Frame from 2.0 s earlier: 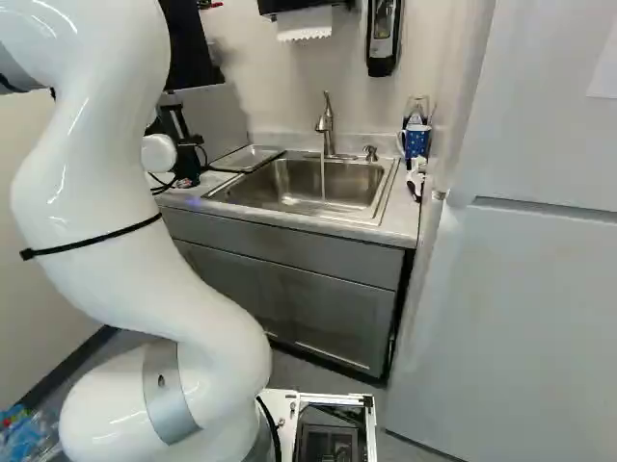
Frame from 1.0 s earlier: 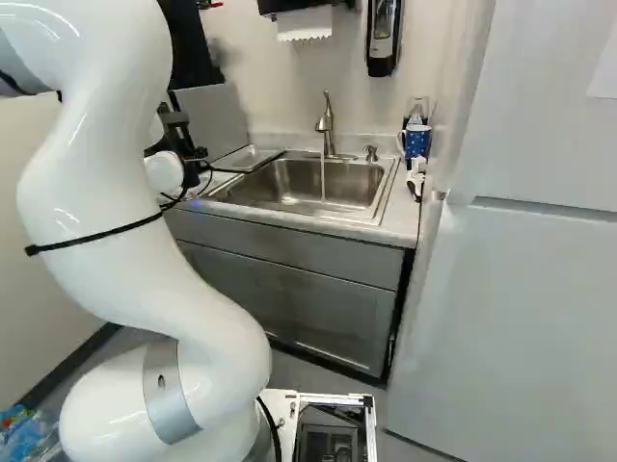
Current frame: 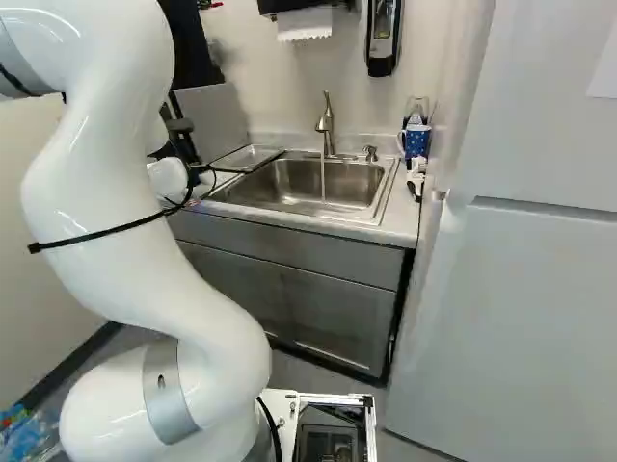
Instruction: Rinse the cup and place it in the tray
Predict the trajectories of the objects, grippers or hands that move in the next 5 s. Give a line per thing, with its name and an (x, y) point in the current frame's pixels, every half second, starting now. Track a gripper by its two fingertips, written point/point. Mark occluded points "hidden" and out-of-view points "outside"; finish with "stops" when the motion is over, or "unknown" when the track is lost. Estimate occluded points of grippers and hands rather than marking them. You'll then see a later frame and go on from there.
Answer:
black cup: (188, 167) (189, 164) (197, 155) (208, 148) (222, 144) (236, 141) (251, 141) (266, 141) (282, 150) (298, 161) (310, 169)
black robot gripper: (176, 163)/(201, 167) (177, 158)/(202, 162) (186, 148)/(209, 151) (196, 140)/(220, 143) (210, 135)/(234, 138) (224, 132)/(248, 135) (238, 132)/(263, 134) (253, 131)/(278, 133) (270, 140)/(295, 141) (286, 151)/(312, 153) (298, 160)/(323, 162)

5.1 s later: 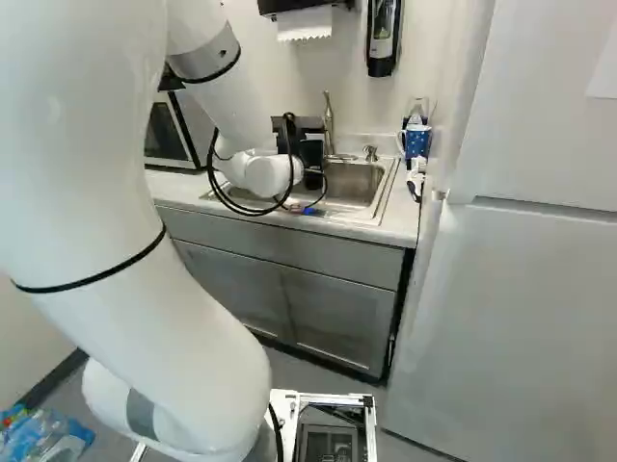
black robot gripper: (300, 162)/(325, 164) (309, 167)/(335, 169) stops

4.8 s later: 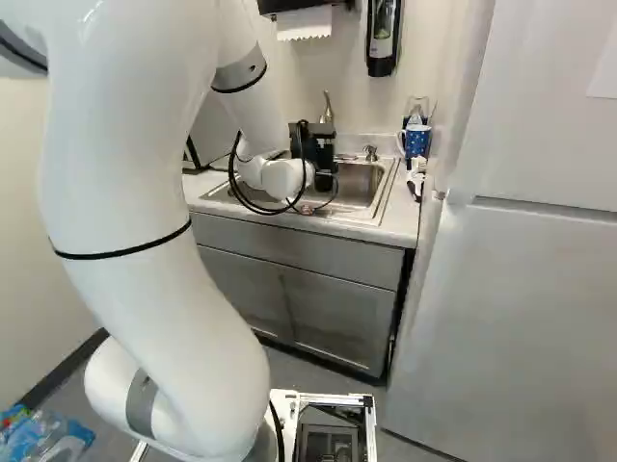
black cup: (324, 173) (324, 173) (321, 173) (310, 173) (297, 169) (287, 165) (277, 160) (271, 157) stops
black robot gripper: (311, 167)/(335, 168) (311, 167)/(335, 168) (308, 167)/(333, 168) (297, 166)/(322, 168) (284, 162)/(309, 164) (274, 156)/(299, 158) (264, 151)/(289, 152) (259, 147)/(283, 150) (260, 145)/(282, 153) (261, 144)/(282, 155) (264, 142)/(281, 158)

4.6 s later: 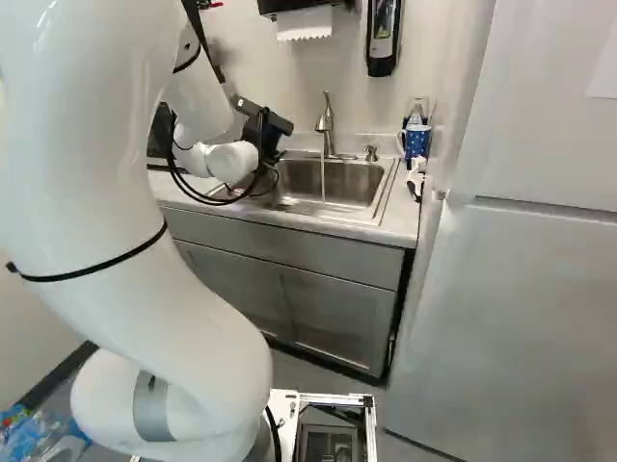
black robot gripper: (261, 143)/(281, 156) (264, 142)/(281, 158) (267, 141)/(281, 161) (271, 141)/(280, 164) (275, 142)/(278, 166) (278, 143)/(277, 168) (280, 144)/(275, 169) (281, 145)/(274, 169) (279, 144)/(276, 168) (277, 143)/(277, 168) (274, 142)/(279, 165)

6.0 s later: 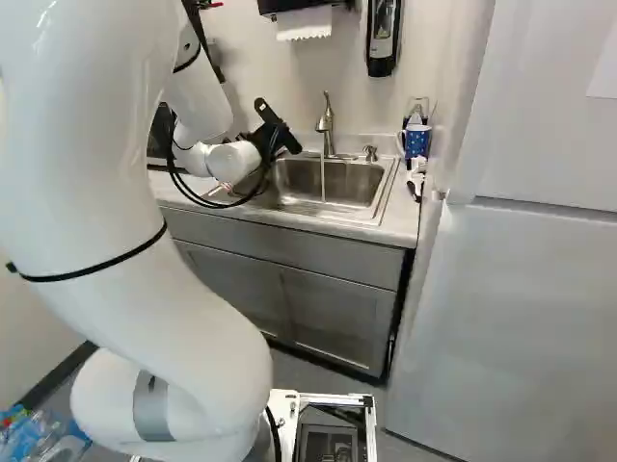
black cup: (271, 154) (270, 155) (270, 155) (269, 156) (268, 157) (265, 151) (262, 145) (259, 138) (255, 135) (251, 133) (248, 136)
black robot gripper: (266, 141)/(281, 160) (263, 142)/(281, 157) (260, 144)/(281, 154) (258, 147)/(280, 151) (256, 150)/(280, 148) (253, 144)/(277, 142) (249, 137)/(274, 136) (246, 129)/(271, 129) (242, 128)/(266, 128) (238, 127)/(262, 128) (235, 130)/(259, 131)

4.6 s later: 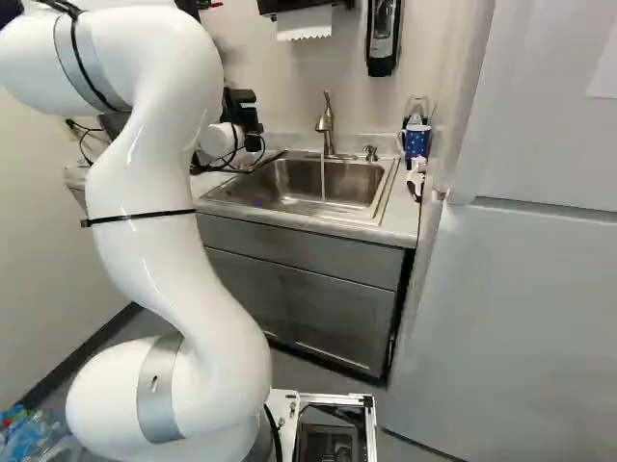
black robot gripper: (237, 127)/(261, 128) (235, 131)/(259, 132) (235, 137)/(259, 138) (235, 139)/(259, 140) (234, 140)/(261, 141) (231, 139)/(264, 140) (229, 134)/(266, 135) (227, 125)/(264, 126) (225, 116)/(262, 117) (225, 107)/(262, 108) (227, 100)/(263, 101)

